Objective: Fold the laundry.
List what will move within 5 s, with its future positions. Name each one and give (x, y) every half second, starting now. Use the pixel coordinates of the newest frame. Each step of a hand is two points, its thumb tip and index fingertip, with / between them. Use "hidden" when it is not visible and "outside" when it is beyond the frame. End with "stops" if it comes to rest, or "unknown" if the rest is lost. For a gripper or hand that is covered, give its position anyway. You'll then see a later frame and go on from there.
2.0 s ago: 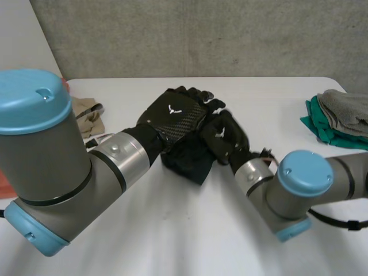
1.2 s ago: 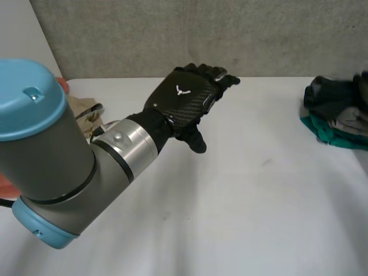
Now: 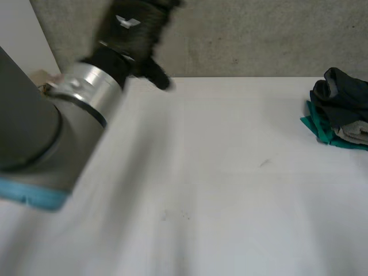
khaki shorts: (53, 109) (53, 109) (54, 106) (112, 135) (170, 164) (181, 148) (192, 137) (205, 145) (210, 148) (212, 146) (213, 133)
left robot hand: (167, 86)/(187, 0) (48, 128)/(56, 95) (40, 95)/(46, 69) (90, 101)/(98, 54) (139, 106)/(150, 39) (121, 105)/(133, 62) (111, 107)/(125, 79) (136, 117)/(149, 70) (147, 166)/(160, 120) (144, 183)/(155, 154) (131, 133)/(139, 103)
right robot hand: outside (267, 191)/(234, 141) (273, 193)/(241, 144) (278, 183)/(249, 130) (282, 172)/(256, 117) (281, 139)/(261, 98) (281, 112)/(265, 80) (281, 109)/(267, 64) (271, 163)/(253, 120) (265, 189)/(247, 158) (282, 142)/(267, 115)

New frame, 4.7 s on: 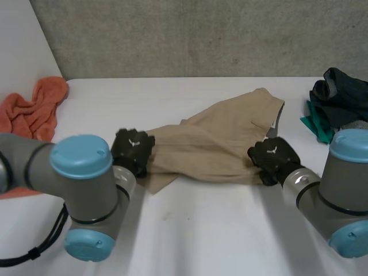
khaki shorts: (213, 144) (220, 135) (224, 91) (213, 94) (203, 149) (205, 186) (212, 178) (221, 165) (229, 152) (218, 112) (187, 70)
left robot hand: (143, 174)/(152, 152) (125, 104)/(132, 73) (118, 29)/(124, 17) (127, 84)/(138, 71) (139, 207)/(157, 179) (138, 240)/(154, 215) (135, 185)/(153, 156) (123, 162)/(141, 131) (112, 140)/(129, 106) (135, 84)/(141, 59) (120, 99)/(128, 72)
right robot hand: (266, 182)/(251, 156) (295, 110)/(279, 82) (303, 34)/(291, 20) (284, 77)/(271, 64) (268, 181)/(249, 157) (283, 209)/(258, 177) (279, 185)/(259, 139) (297, 153)/(276, 114) (314, 120)/(293, 90) (278, 81)/(264, 57) (251, 81)/(237, 54)

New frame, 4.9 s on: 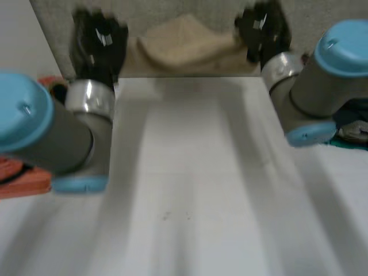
khaki shorts: (187, 51) (187, 147) (200, 159) (214, 171) (206, 163) (206, 163) (215, 169) (209, 174) (193, 178) stops
left robot hand: (117, 75)/(125, 46) (133, 195)/(140, 174) (148, 165)/(156, 144) (163, 135)/(171, 114) (175, 118)/(187, 89) (158, 167)/(176, 111) (155, 166)/(173, 108) (158, 156)/(176, 96) (170, 143)/(187, 82) (173, 147)/(195, 86) (176, 151)/(204, 89)
right robot hand: (251, 59)/(238, 30) (253, 172)/(235, 150) (263, 168)/(245, 144) (274, 163)/(256, 139) (273, 128)/(263, 90) (286, 197)/(269, 158) (285, 165)/(270, 143) (263, 148)/(246, 110) (227, 144)/(212, 85) (226, 175)/(203, 119) (225, 206)/(195, 153)

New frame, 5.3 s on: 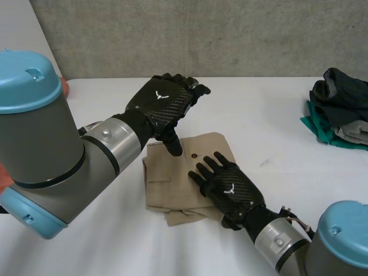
khaki shorts: (193, 178) (193, 171) (193, 167) (227, 108) (322, 56) (347, 78) (340, 78) stops
left robot hand: (178, 154)/(209, 91) (181, 160)/(212, 98) (180, 160)/(212, 98) (181, 155)/(214, 90) (206, 163)/(251, 93) (219, 181)/(267, 114) (220, 179)/(269, 110) (180, 94)/(207, 3) (113, 99)/(129, 40) (46, 105)/(52, 78) (33, 131)/(37, 108)
right robot hand: (224, 224)/(190, 174) (223, 204)/(198, 168) (222, 189)/(201, 160) (244, 119)/(228, 86) outside outside outside outside outside (268, 182)/(239, 129) (275, 178)/(247, 124)

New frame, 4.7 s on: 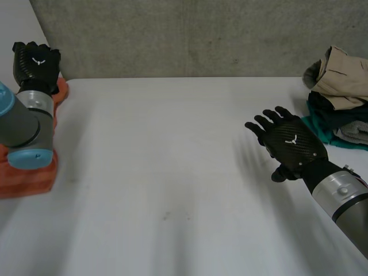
orange towel: (29, 141) (29, 141) (30, 136) (108, 137) (182, 150) (190, 154) (201, 150) (207, 152) (219, 144) (218, 169) (214, 174)
left robot hand: (56, 92)/(59, 56) (36, 133)/(40, 113) (43, 123)/(48, 105) (120, 113)/(127, 85) (160, 135)/(173, 92) (141, 149)/(157, 107) (156, 158)/(173, 130) (183, 164)/(195, 137) (168, 133)/(180, 106) (166, 170)/(177, 143) (126, 158)/(133, 105)
right robot hand: (275, 178)/(247, 124) (275, 179)/(247, 125) (275, 179)/(247, 125) (279, 176)/(252, 122) (278, 174)/(257, 121) (263, 161)/(247, 117) (244, 135)/(229, 104) (236, 131)/(221, 102) (257, 106)/(239, 74) (249, 125)/(235, 104) (282, 160)/(257, 115)

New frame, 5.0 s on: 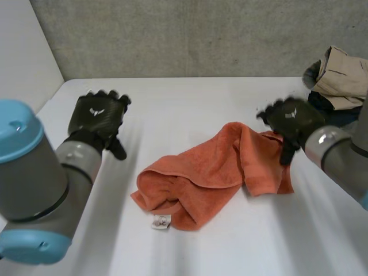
orange towel: (214, 174) (212, 175) (230, 147) (233, 128) (236, 109) (231, 161) (224, 168) (223, 165) (206, 162) (213, 138) (213, 22)
left robot hand: (123, 157)/(129, 101) (152, 189)/(160, 150) (119, 129)/(123, 109) (109, 110)/(115, 85) (99, 91)/(107, 60) (143, 137)/(152, 111) (141, 132)/(149, 109) (141, 136)/(149, 113) (137, 146)/(147, 122) (132, 130)/(143, 106) (112, 29)/(120, 3)
right robot hand: (285, 163)/(259, 116) (270, 186)/(252, 158) (338, 101)/(319, 78) (329, 90)/(315, 69) (319, 79)/(311, 60) (316, 114)/(305, 72) (290, 206)/(269, 164) (284, 198)/(269, 172) (293, 166)/(277, 143) (306, 124)/(286, 107) (309, 10)/(299, 0)

